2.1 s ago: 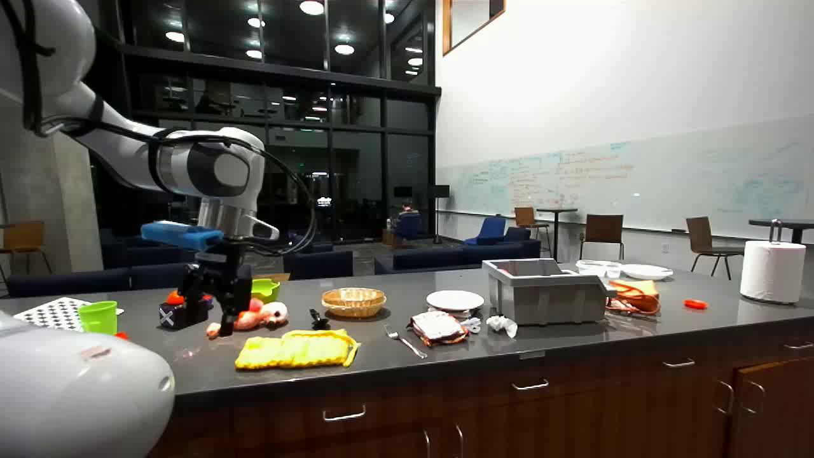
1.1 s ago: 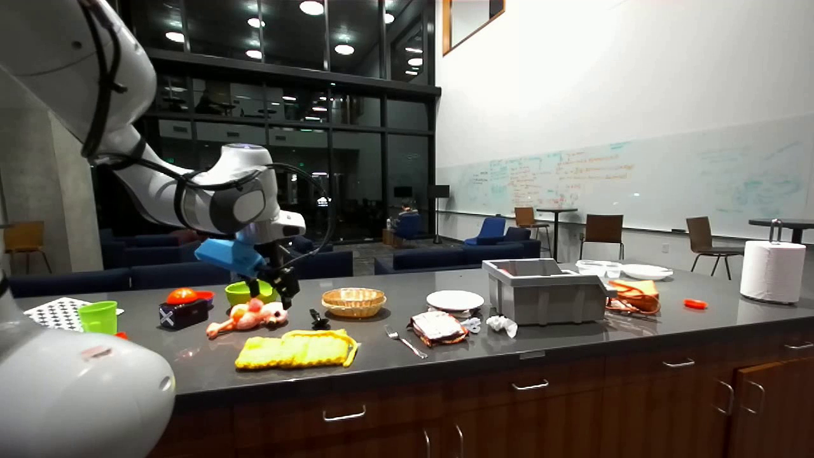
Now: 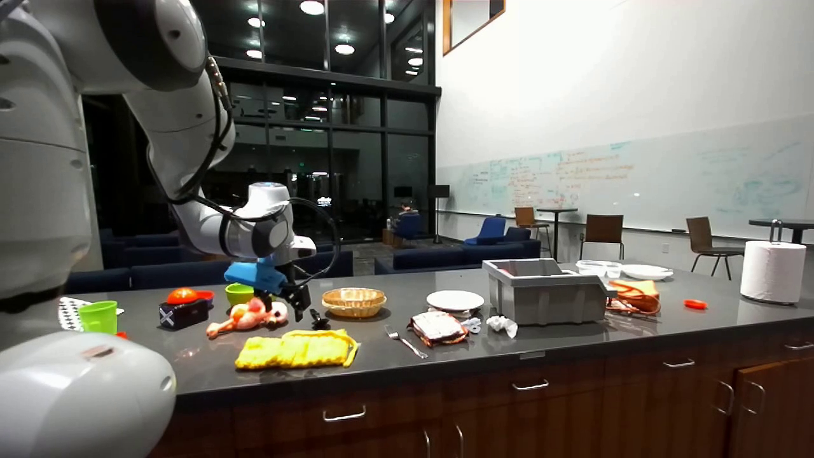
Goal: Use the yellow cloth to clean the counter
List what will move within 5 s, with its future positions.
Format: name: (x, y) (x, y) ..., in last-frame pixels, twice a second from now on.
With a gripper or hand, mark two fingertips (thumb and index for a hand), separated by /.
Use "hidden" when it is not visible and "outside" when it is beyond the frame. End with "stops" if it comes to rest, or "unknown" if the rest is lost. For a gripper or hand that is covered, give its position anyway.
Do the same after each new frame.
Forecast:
yellow knitted cloth: (296, 350) (296, 350) (296, 350) (296, 350) (296, 350) (296, 350) (296, 350) (297, 349) (301, 347) (310, 339) (324, 327)
gripper: (299, 320)/(271, 312) (301, 323)/(272, 316) (301, 334)/(271, 328) (311, 336)/(279, 336) (317, 334)/(285, 337) (319, 345)/(288, 347) (320, 352)/(288, 352) (316, 352)/(295, 352) (305, 351)/(301, 351) (304, 343)/(301, 342) (323, 312)/(320, 311)

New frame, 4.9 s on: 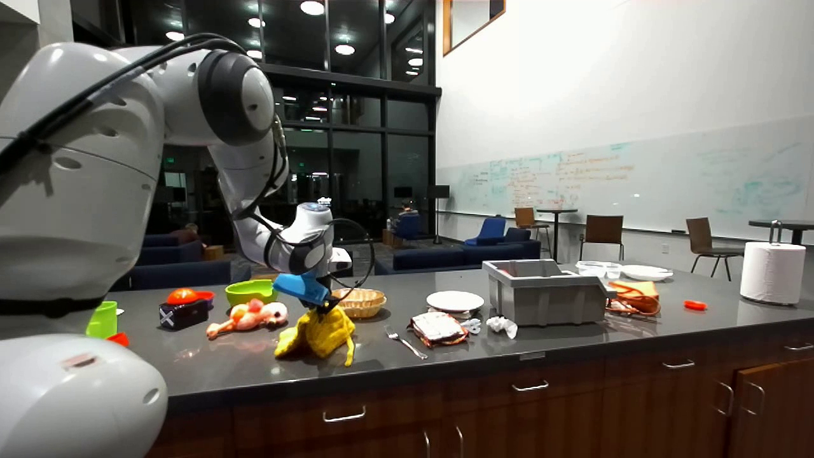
yellow knitted cloth: (317, 333) (341, 312) (364, 303) (390, 313) (413, 345) (404, 367) (389, 372) (382, 372) (374, 377) (353, 377) (343, 382)
gripper: (320, 320)/(317, 319) (337, 295)/(334, 293) (361, 285)/(359, 283) (390, 296)/(388, 293) (413, 325)/(412, 323) (402, 353)/(401, 350) (382, 352)/(381, 349) (374, 356)/(373, 353) (370, 363)/(370, 360) (344, 365)/(343, 362) (336, 369)/(335, 365)

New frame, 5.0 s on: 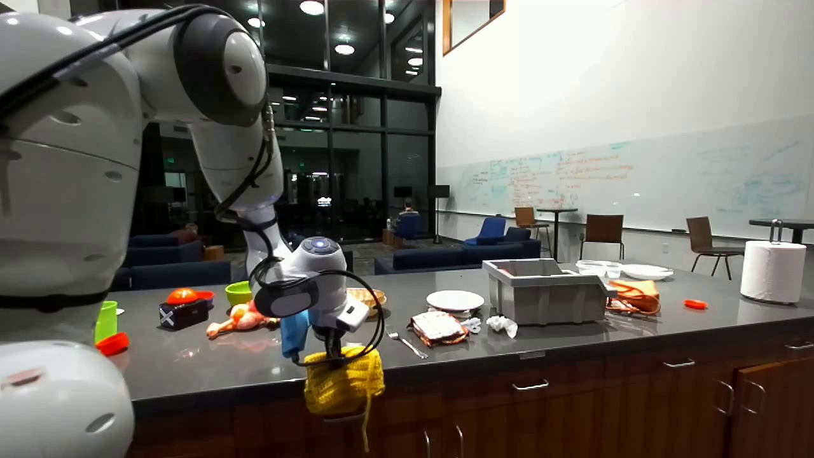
yellow knitted cloth: (343, 382) (367, 391) (370, 382) (358, 353) (347, 330) (347, 343) (338, 351) (313, 352) (289, 354) (297, 353) (341, 347)
gripper: (336, 369)/(335, 365) (363, 374)/(362, 371) (369, 365)/(368, 361) (351, 332)/(350, 329) (343, 313)/(342, 311) (347, 337)/(346, 334) (334, 358)/(332, 356) (293, 364)/(291, 361) (259, 366)/(257, 364) (308, 358)/(306, 356) (355, 344)/(353, 342)

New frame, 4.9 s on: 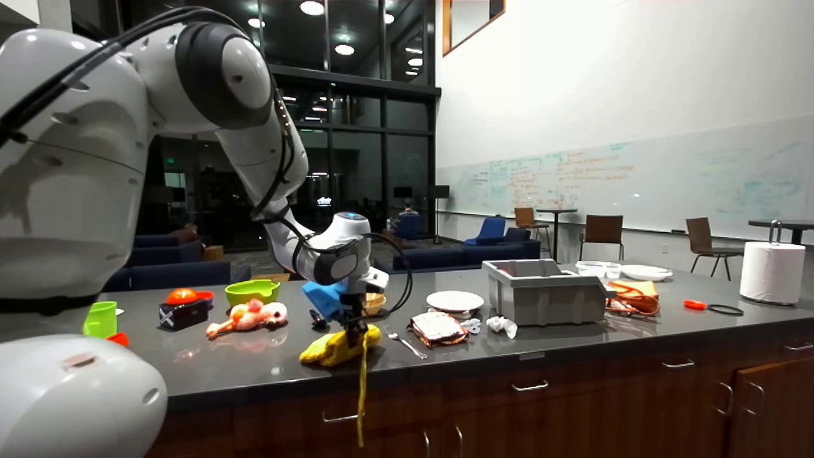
yellow knitted cloth: (341, 347) (338, 347) (328, 347) (316, 347) (314, 346) (333, 336) (338, 331) (336, 335) (336, 336) (340, 346) (340, 346)
human hand: outside (781, 256)/(759, 252) (768, 256)/(751, 253) (753, 256)/(742, 254) (767, 252)/(759, 251) outside outside outside outside outside outside
gripper: (352, 346)/(350, 344) (343, 347)/(341, 345) (302, 359)/(300, 357) (297, 357)/(295, 355) (321, 347)/(319, 345) (341, 328)/(339, 326) (338, 321)/(336, 319) (335, 322)/(324, 314) (330, 311)/(309, 299) (305, 300)/(286, 285) (299, 287)/(276, 276)

